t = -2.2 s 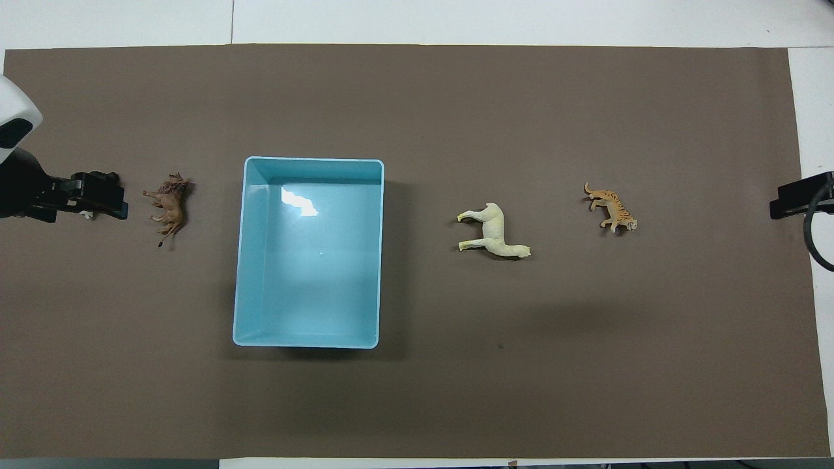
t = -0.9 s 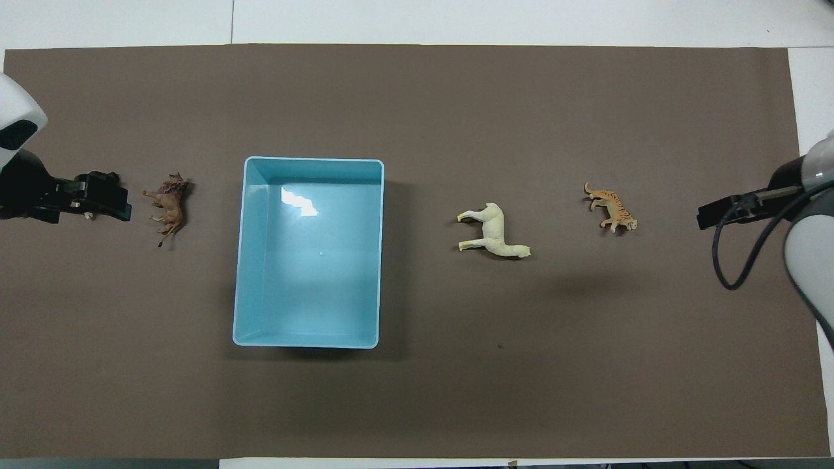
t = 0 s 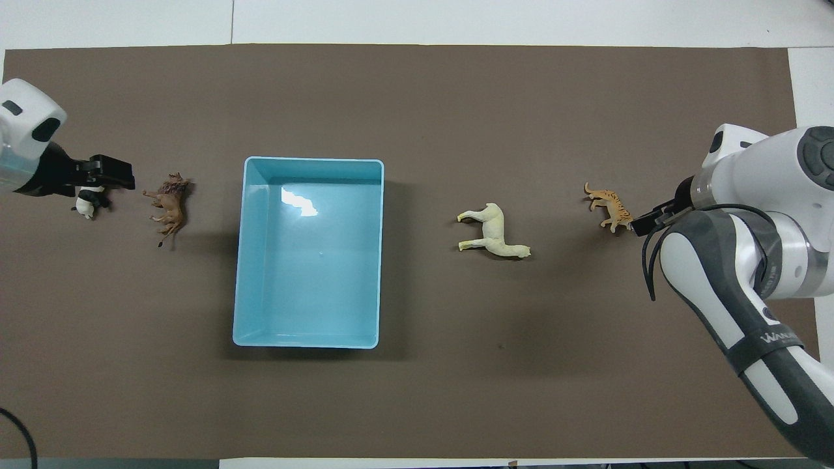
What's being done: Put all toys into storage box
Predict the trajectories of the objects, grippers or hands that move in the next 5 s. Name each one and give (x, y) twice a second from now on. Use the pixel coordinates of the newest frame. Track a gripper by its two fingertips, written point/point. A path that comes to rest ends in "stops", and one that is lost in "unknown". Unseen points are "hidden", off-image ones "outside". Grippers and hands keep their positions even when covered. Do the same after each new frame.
brown toy lion: (171, 207) (171, 207) (171, 207) (167, 204) (185, 200) (268, 229) (317, 273) (317, 274) hidden hidden hidden
orange toy tiger: (611, 208) (611, 208) (611, 208) (611, 208) (610, 209) (609, 203) (606, 177) (508, 175) hidden hidden hidden
robot's left gripper: (139, 181)/(85, 188) (174, 199)/(127, 206) (190, 207)/(146, 213) (179, 208)/(159, 211) (177, 198)/(162, 201) (300, 231)/(288, 235) (320, 240)/(268, 254) (157, 192)/(102, 197) (106, 166)/(54, 168) (106, 170)/(57, 172) (121, 177)/(74, 181)
robot's right gripper: (679, 200)/(635, 224) (658, 203)/(618, 227) (626, 205)/(589, 226) (625, 203)/(590, 224) (621, 205)/(602, 217) (617, 206)/(604, 214) (622, 175)/(607, 182) (529, 166)/(508, 168) (374, 226)/(354, 225) (315, 254)/(296, 253) (364, 228)/(310, 221)

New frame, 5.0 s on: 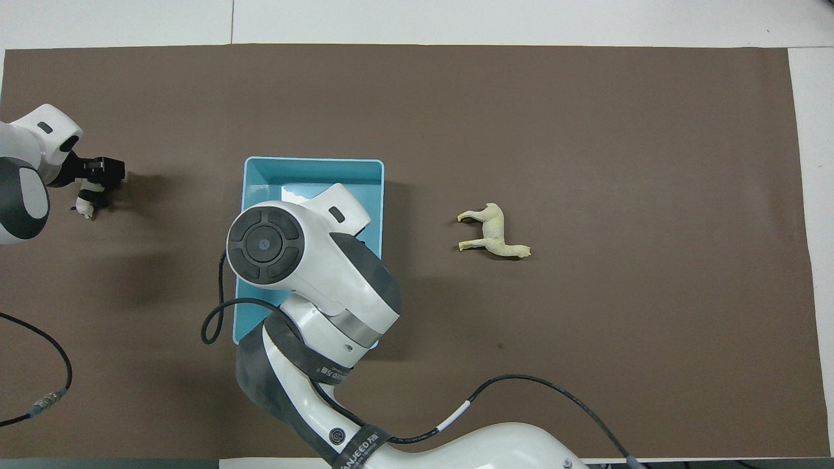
brown toy lion: hidden (317, 274) (317, 274) (317, 274) (315, 279) (311, 287) (311, 287) (311, 287) hidden hidden (301, 310)
black and white toy panda: (94, 194) (99, 195) (95, 190) (181, 189) (309, 211) (343, 231) (343, 231) (343, 231) hidden hidden (348, 225)
cream toy llama: (493, 233) (493, 233) hidden (493, 233) (494, 232) (488, 224) (440, 209) (332, 211) hidden hidden (318, 245)
robot's left gripper: (120, 176)/(73, 180) (120, 185)/(86, 187) (111, 180)/(91, 184) (226, 168)/(206, 177) (318, 213)/(298, 222) (260, 185)/(208, 207) (110, 224)/(42, 229) (119, 227)/(53, 225) stops
robot's right gripper: (360, 232)/(307, 226) (471, 160)/(414, 151) (517, 197)/(469, 193) (520, 226)/(473, 226) (520, 231)/(476, 232) (505, 228)/(485, 228) (459, 203)/(436, 202) (331, 220)/(307, 218) (329, 238)/(291, 233) (385, 189)/(326, 177) (604, 82)/(540, 84)

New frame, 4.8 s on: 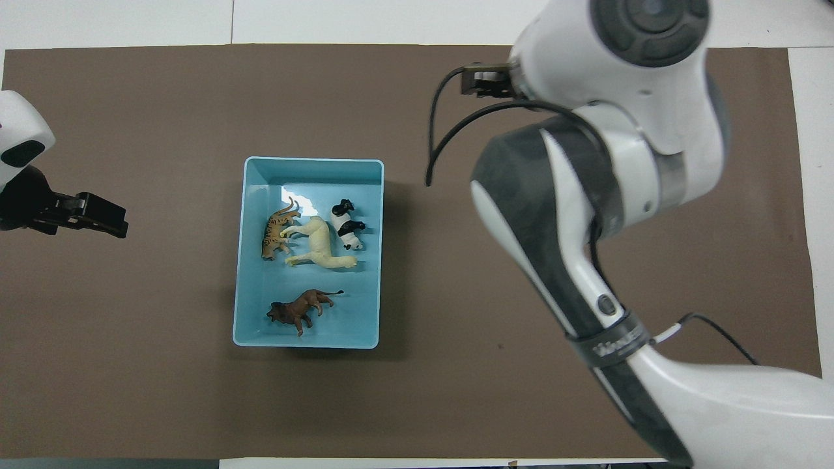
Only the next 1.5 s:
robot's right gripper: (539, 95)/(475, 92) (705, 112)/(642, 121) (817, 149)/(748, 155) outside/(803, 210)

